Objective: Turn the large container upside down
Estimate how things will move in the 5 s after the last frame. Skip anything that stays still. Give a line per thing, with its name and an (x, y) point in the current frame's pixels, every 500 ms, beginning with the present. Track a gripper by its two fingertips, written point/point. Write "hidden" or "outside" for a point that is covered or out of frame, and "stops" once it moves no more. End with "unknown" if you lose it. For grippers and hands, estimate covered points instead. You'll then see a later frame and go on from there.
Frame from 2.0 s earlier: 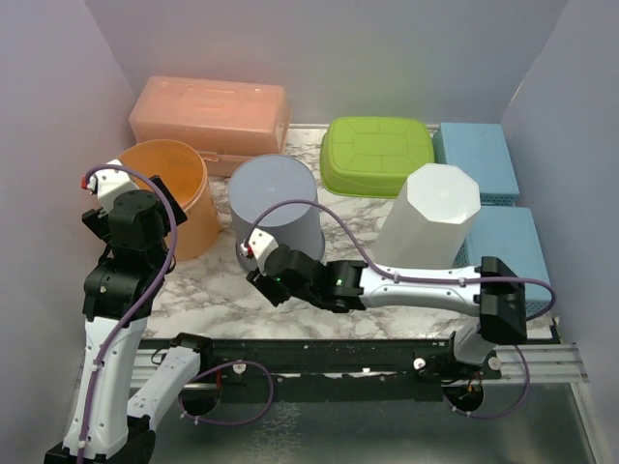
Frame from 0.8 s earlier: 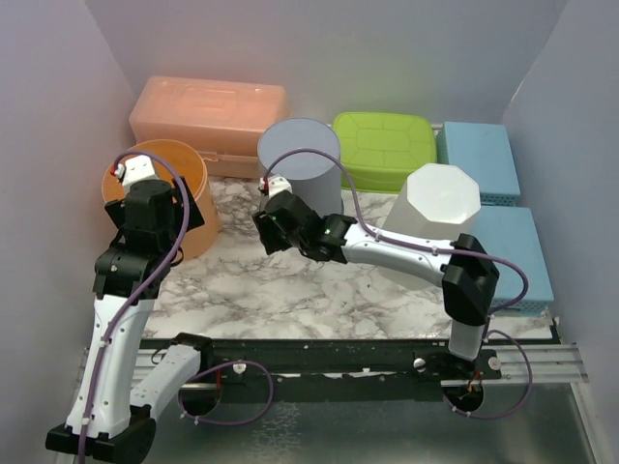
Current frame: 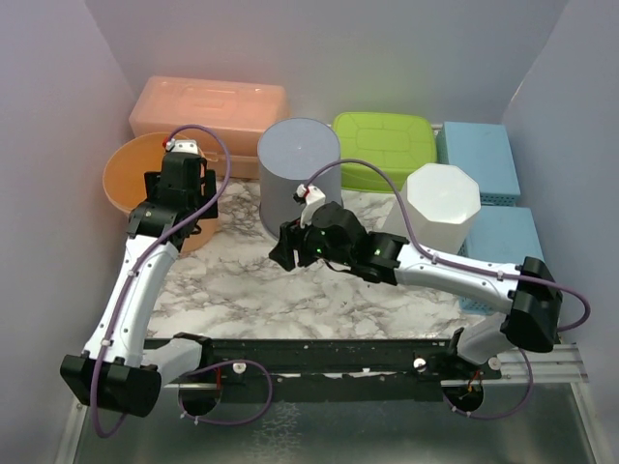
orange capybara bucket: (161, 190) (161, 188) (161, 188) (156, 198) (166, 221) (199, 239) (209, 247) (234, 251) (281, 266) (292, 265) (299, 261)
robot's left gripper: (167, 206)/(203, 204) (156, 184)/(199, 179) (175, 192)/(214, 192) (189, 204)/(208, 204) (208, 220)/(210, 220) (236, 240)/(238, 240) (238, 245)/(239, 245) (271, 252)/(272, 253) (335, 287)/(336, 287) (333, 288)/(337, 289) (330, 266)/(359, 281)
robot's right gripper: (271, 254)/(288, 245) (282, 257)/(300, 248) (293, 249)/(312, 241) (306, 247)/(326, 238) (317, 257)/(337, 252) (335, 255)/(354, 253) (344, 254)/(362, 254) (335, 244)/(357, 242) (352, 235)/(372, 237) (366, 243)/(384, 250) (367, 244)/(385, 251)

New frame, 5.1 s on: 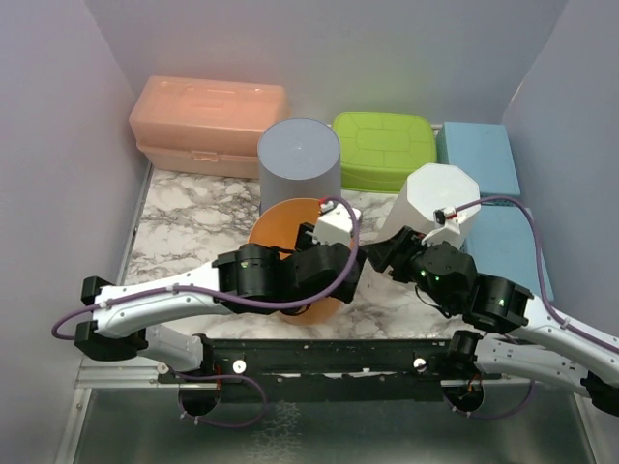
orange capybara bucket: (301, 260) (306, 260) (291, 265) (292, 270) (290, 265) (294, 273) (288, 272) (291, 269) (273, 276) (278, 274) (291, 267)
robot's left gripper: (323, 259)/(355, 274) (259, 209)/(300, 211) (209, 199)/(253, 193) (201, 205)/(246, 198) (188, 208)/(232, 199) (162, 210)/(203, 199) (152, 212)/(192, 201) (158, 212)/(198, 202) (195, 233)/(229, 224) (196, 222)/(230, 212) (220, 230)/(249, 229)
robot's right gripper: (365, 245)/(383, 252) (346, 253)/(358, 258) (343, 253)/(347, 255) (346, 254)/(349, 255) (337, 240)/(341, 240) (330, 248)/(335, 248) (315, 243)/(320, 242) (317, 237)/(321, 237) (318, 243)/(321, 242) (332, 243)/(334, 243) (347, 243)/(348, 243)

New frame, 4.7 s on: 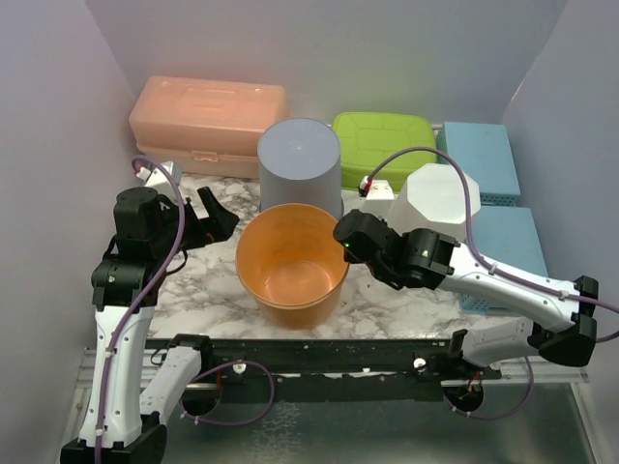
orange capybara bucket: (293, 265) (289, 268) (286, 271) (283, 274) (278, 276) (273, 282) (269, 286) (274, 273) (281, 257) (283, 250) (279, 252)
robot's left gripper: (204, 223)/(238, 217) (227, 239)/(251, 239) (234, 242)/(244, 242) (235, 245)/(242, 245) (234, 241)/(241, 241) (235, 242)/(240, 242) (234, 242)/(239, 242) (235, 224)/(240, 224) stops
robot's right gripper: (346, 238)/(347, 238) (346, 242)/(347, 242) (335, 244)/(345, 245) (330, 249)/(337, 253) (326, 252)/(331, 255) (319, 254)/(322, 256) (315, 257)/(320, 261) (327, 247)/(336, 254) stops

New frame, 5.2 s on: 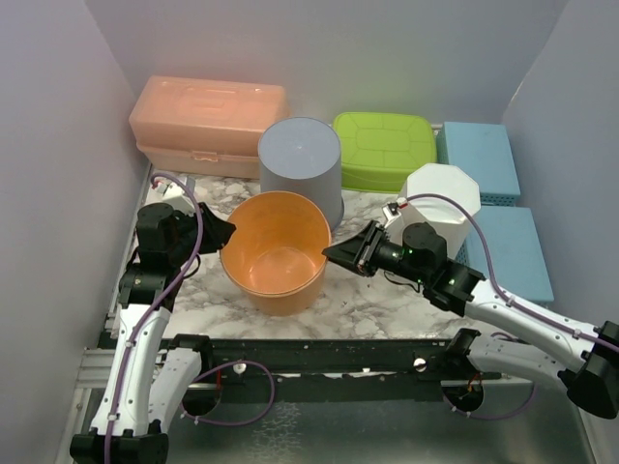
orange capybara bucket: (277, 252) (280, 251) (314, 246) (321, 249) (315, 259) (311, 259) (302, 261) (288, 255) (289, 273) stops
robot's left gripper: (231, 226)/(236, 225) (227, 224)/(251, 221) (216, 212)/(247, 209) (196, 222)/(230, 212) (157, 231)/(194, 213) (138, 237)/(174, 215) (138, 242)/(169, 218) (136, 246)/(166, 221) (136, 246)/(165, 221) (156, 237)/(184, 214) (162, 219)/(190, 199)
robot's right gripper: (324, 253)/(326, 255) (333, 251)/(333, 252) (359, 240)/(361, 240) (338, 246)/(340, 246) (294, 275)/(296, 274) (279, 288)/(281, 287) (263, 298)/(264, 297) (266, 313)/(267, 311) (286, 327)/(286, 327) (290, 321)/(290, 320) (313, 260)/(328, 255)

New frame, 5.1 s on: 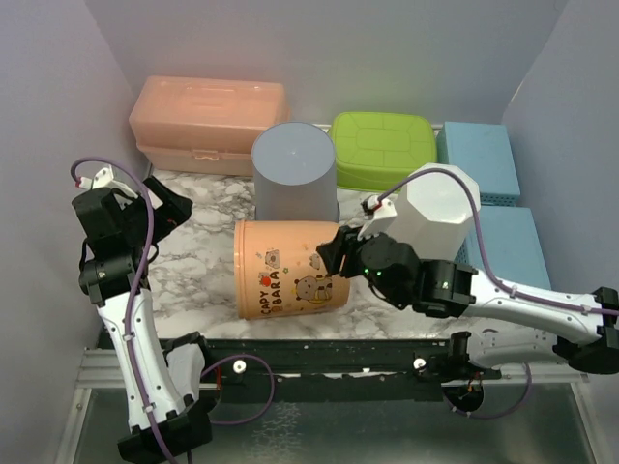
orange capybara bucket: (290, 269) (290, 269) (289, 269) (287, 271) (286, 272) (283, 274) (282, 275) (279, 272) (275, 270) (276, 278) (281, 310)
robot's left gripper: (161, 219)/(189, 200) (196, 217)/(227, 205) (202, 233)/(226, 225) (220, 244)/(234, 241) (224, 245)/(237, 243) (229, 245)/(234, 244) (226, 246)/(238, 244) (230, 247)/(237, 246) (228, 243)/(235, 243) (227, 238)/(233, 237) (246, 254)/(248, 254)
robot's right gripper: (318, 247)/(336, 243) (324, 231)/(349, 230) (324, 235)/(347, 237) (321, 240)/(342, 242) (320, 242)/(340, 245) (321, 244)/(338, 245) (329, 241)/(349, 243) (323, 258)/(338, 259) (325, 266)/(334, 265) (323, 274)/(331, 272) (288, 251)/(294, 247)

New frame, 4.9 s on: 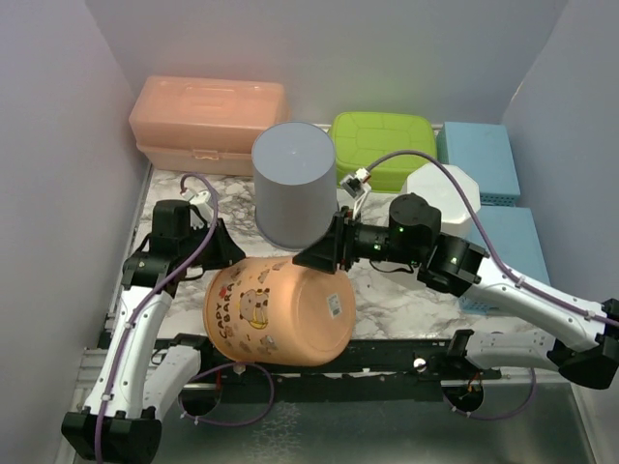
orange capybara bucket: (280, 310) (282, 308) (273, 301) (264, 295) (259, 297) (264, 290) (279, 277) (295, 264) (317, 265) stops
robot's left gripper: (242, 253)/(245, 253) (248, 255)/(250, 254) (239, 255)/(241, 254) (237, 248)/(239, 247) (232, 228)/(242, 221) (196, 216)/(212, 204) (169, 232)/(192, 215) (178, 231)/(202, 216) (178, 231)/(207, 213) (192, 178)/(226, 165) (167, 142)/(205, 126)
robot's right gripper: (295, 256)/(300, 252) (273, 249)/(285, 244) (280, 253)/(292, 240) (265, 292)/(276, 278) (263, 306)/(282, 274) (247, 319)/(263, 276) (237, 288)/(261, 254) (281, 286)/(309, 254) (323, 279)/(356, 250) (397, 146)/(441, 147) (494, 132)/(534, 149)

